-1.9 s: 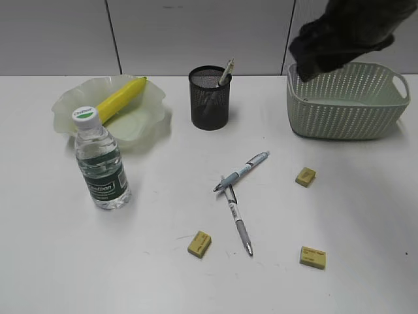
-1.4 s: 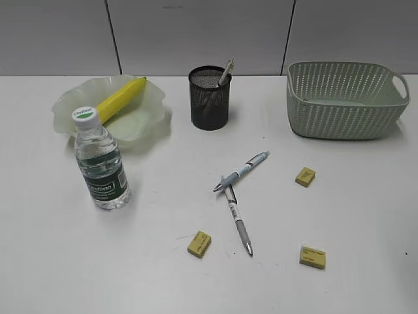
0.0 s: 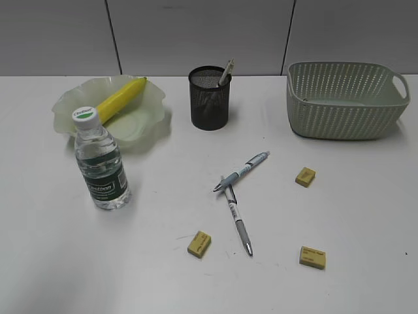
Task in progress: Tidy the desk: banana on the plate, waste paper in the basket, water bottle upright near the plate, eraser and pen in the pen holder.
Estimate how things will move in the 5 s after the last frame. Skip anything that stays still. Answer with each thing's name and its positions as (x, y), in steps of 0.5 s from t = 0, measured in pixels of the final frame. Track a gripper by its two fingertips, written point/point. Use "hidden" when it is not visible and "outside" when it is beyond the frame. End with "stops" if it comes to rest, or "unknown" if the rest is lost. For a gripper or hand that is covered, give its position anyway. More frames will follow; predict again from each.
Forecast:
light blue pen: (242, 171) (242, 171) (242, 171) (242, 171) (242, 171) (242, 171) (245, 156) (253, 121) (237, 38) (220, 1) (219, 12)
robot's left gripper: outside (100, 83)/(131, 85) (200, 85)/(228, 91) (225, 117)/(250, 129) (233, 144)/(255, 158) (229, 163)/(250, 178) (233, 169)/(239, 174) (253, 126)/(257, 129) (244, 16)/(250, 18) outside outside

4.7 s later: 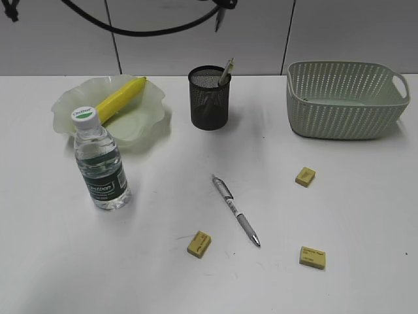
light blue pen: (223, 0) (216, 22) (213, 45) (209, 74) (206, 88) stops
robot's left gripper: outside (213, 11)/(218, 11) (214, 48)/(219, 47) (209, 60)/(224, 60) (206, 33)/(228, 31) (176, 5)/(202, 8) (111, 29)/(140, 35) (24, 71)/(56, 81) outside outside outside

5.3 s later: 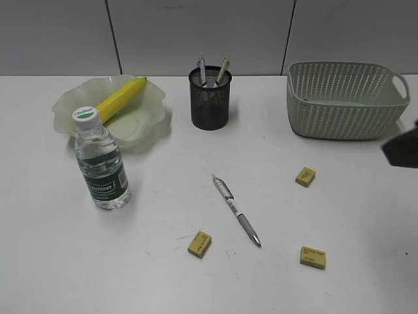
white pen with grey grip: (236, 210) (236, 210) (236, 210) (236, 210) (236, 210) (225, 171) (202, 75) (188, 9) (192, 30) (199, 64) (200, 84)
robot's right gripper: (398, 154)/outside (271, 138)/(296, 125) (236, 184)/(257, 172) (218, 198)/(239, 186) (225, 213)/(241, 202) (231, 201)/(236, 198) (192, 57)/(199, 54) outside (194, 26)/(199, 24) (196, 68)/(202, 66) (193, 61)/(217, 55)

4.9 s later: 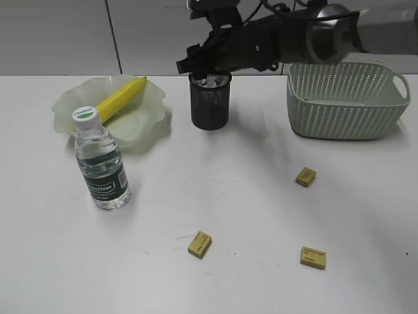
robot's left gripper: outside outside outside outside outside outside outside (20, 192)/(39, 204) (124, 194)/(143, 206) (187, 214)/(210, 229) (187, 216)/(214, 232)
robot's right gripper: (190, 65)/(212, 59) (224, 76)/(250, 65) (283, 60)/(315, 46) (399, 152)/outside outside outside stops

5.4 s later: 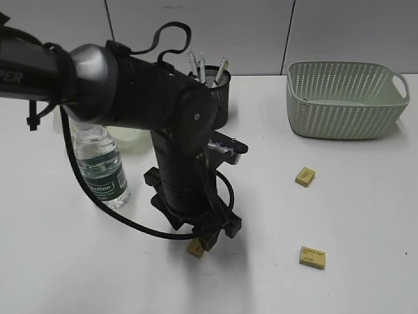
yellow eraser: (199, 244) (199, 243) (199, 243) (201, 187) (204, 96) (204, 45) (206, 58) hidden hidden hidden (215, 113)
robot's left gripper: (182, 227)/(208, 244) (185, 231)/(211, 248) (191, 240)/(202, 248) (220, 193)/(231, 199) (233, 65)/(243, 71) (196, 41)/(206, 41) (204, 56)/(214, 55) (207, 65)/(217, 64) (206, 59)/(221, 57) (201, 37)/(219, 34) outside

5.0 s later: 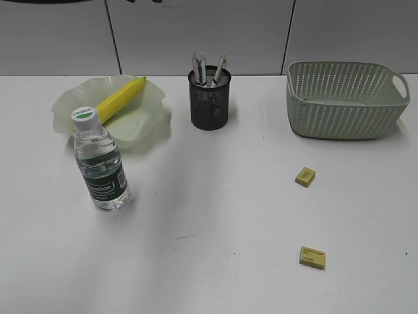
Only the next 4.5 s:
robot's right gripper: outside outside outside outside outside (339, 150)/(364, 132) (308, 161)/(330, 147) (304, 174)/(327, 158) (295, 183)/(317, 168) (298, 189)/(317, 175)

